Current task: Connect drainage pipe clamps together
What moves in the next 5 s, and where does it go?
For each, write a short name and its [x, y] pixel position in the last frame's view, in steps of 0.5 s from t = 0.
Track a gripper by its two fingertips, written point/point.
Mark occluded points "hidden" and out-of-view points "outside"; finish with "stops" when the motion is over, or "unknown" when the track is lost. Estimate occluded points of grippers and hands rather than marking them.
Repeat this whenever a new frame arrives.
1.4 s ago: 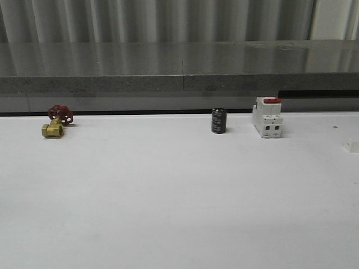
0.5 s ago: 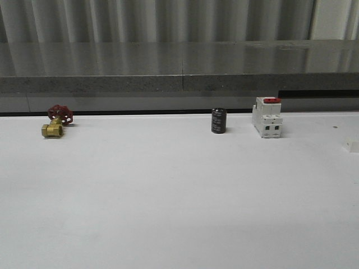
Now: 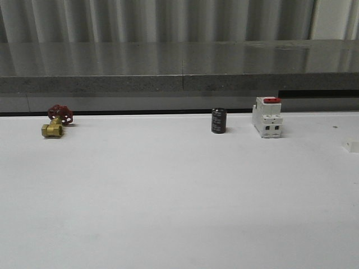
white half-ring pipe clamp: hidden hidden hidden hidden hidden hidden hidden hidden hidden [4, 100] [108, 133]
robot's left gripper: outside outside outside outside outside outside outside outside outside outside [88, 145]/[98, 143]

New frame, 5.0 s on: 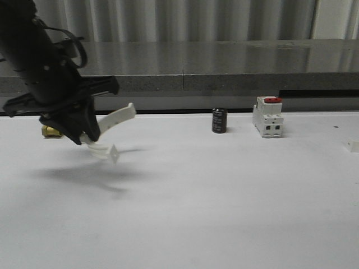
white half-ring pipe clamp: [108, 133] [114, 146] [120, 160] [125, 170] stops
robot's left gripper: [88, 145]/[98, 143] [103, 171]/[113, 169] [98, 172]/[118, 168] [90, 127]/[120, 123] outside outside outside outside stops

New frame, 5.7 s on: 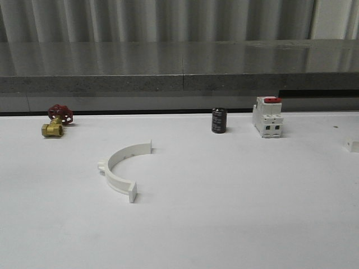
white half-ring pipe clamp: [353, 146] [353, 146] [353, 146] [345, 142] [299, 129] [220, 132] [179, 155] [170, 162] [165, 162] stops
robot's right gripper: outside outside outside outside [321, 122]/[336, 122] [230, 128]/[243, 128] [192, 148]/[205, 148] [184, 159]/[197, 160] [180, 158]/[192, 159] stops

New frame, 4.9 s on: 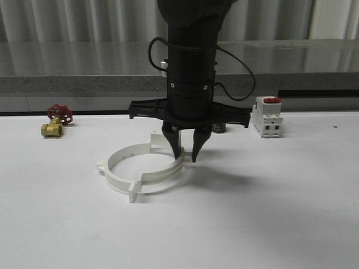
white half-ring pipe clamp: [165, 161] [166, 169] [165, 170] stops
robot's right gripper: [180, 158]/[192, 159] [181, 164]/[194, 166] [179, 168]/[193, 170] [169, 166]/[195, 170] [171, 152]/[198, 156] [188, 69]/[217, 68] [357, 29]/outside outside outside outside outside

